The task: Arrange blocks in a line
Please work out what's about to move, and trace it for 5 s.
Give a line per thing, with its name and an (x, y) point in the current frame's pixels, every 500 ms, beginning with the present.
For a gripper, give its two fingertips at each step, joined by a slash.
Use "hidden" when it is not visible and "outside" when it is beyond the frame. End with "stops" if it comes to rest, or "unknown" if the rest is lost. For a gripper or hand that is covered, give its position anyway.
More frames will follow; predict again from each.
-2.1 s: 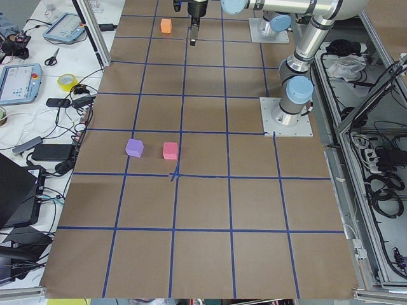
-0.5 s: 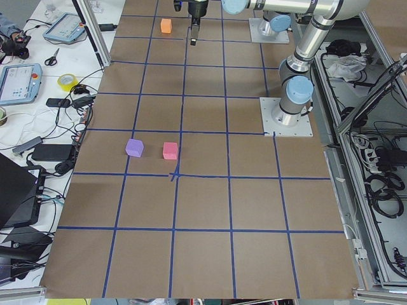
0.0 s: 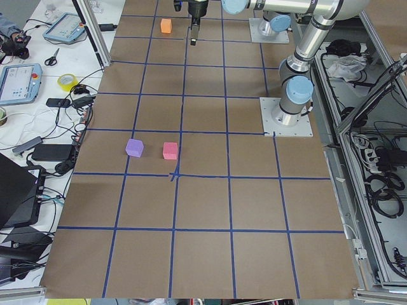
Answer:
orange block: (166, 26) (166, 26) (166, 26) (166, 26) (166, 26) (166, 26) (166, 26) (166, 26) (166, 26) (164, 26) (162, 37)
robot's right gripper: outside outside outside outside (172, 7)/outside (164, 20)/(168, 12) (165, 25)/(167, 18) (166, 29)/(168, 21) (167, 31)/(169, 26) (164, 31)/(166, 26) (162, 43)/(164, 38)

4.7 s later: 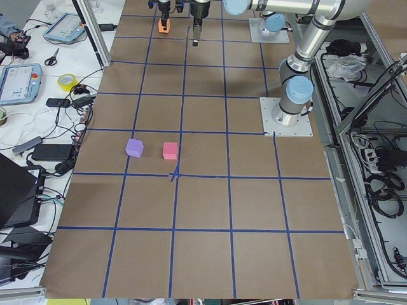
orange block: (164, 26) (161, 42) (158, 57) (159, 60) (160, 62) stops
robot's right gripper: (162, 34)/(164, 29) (162, 49)/(164, 43) (161, 64)/(162, 58) (162, 68)/(163, 62) (162, 69)/(163, 63) (161, 68)/(163, 59) (161, 44)/(165, 36) (171, 7)/outside (176, 1)/outside outside outside

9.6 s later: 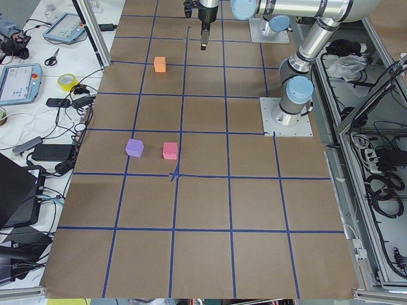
orange block: (160, 64) (160, 64) (160, 64) (160, 64) (160, 64) (160, 64) (160, 64) (160, 64) (160, 64) (155, 68) (150, 74)
robot's left gripper: (203, 50)/(204, 38) (203, 50)/(203, 38) (203, 50)/(203, 38) (201, 50)/(202, 38) (185, 49)/(186, 37) (169, 54)/(171, 41) (161, 56)/(163, 45) (161, 64)/(163, 53) (161, 69)/(162, 58) (159, 67)/(160, 60) (150, 76)/(151, 69)

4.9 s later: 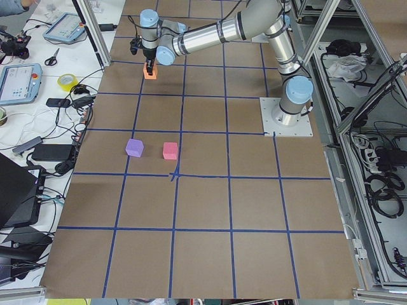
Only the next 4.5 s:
orange block: (150, 71) (150, 94) (149, 116) (149, 139) (150, 144) (151, 149) stops
robot's left gripper: (151, 75)/(153, 68) (146, 99)/(147, 91) (148, 128)/(149, 119) (149, 144)/(151, 135) (149, 150)/(151, 141) (150, 154)/(152, 144) (151, 153)/(154, 137) (154, 123)/(159, 108) (159, 75)/(168, 64) (177, 55)/(186, 44)

